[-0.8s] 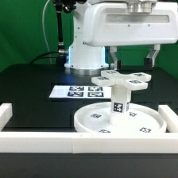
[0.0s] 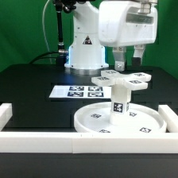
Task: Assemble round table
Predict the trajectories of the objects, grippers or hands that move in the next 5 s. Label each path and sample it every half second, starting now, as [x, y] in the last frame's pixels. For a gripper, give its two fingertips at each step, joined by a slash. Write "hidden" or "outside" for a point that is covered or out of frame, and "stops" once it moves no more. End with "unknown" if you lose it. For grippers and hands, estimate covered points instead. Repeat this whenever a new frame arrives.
gripper: [123, 69]/[135, 66] [124, 71]/[128, 66] [119, 77]/[124, 72] [119, 81]/[125, 75] [119, 82]/[124, 78] [117, 81]/[126, 78] [112, 80]/[130, 78] [111, 79]/[132, 79] [112, 78]/[131, 80] [113, 77]/[131, 81] [111, 62]/[135, 66]

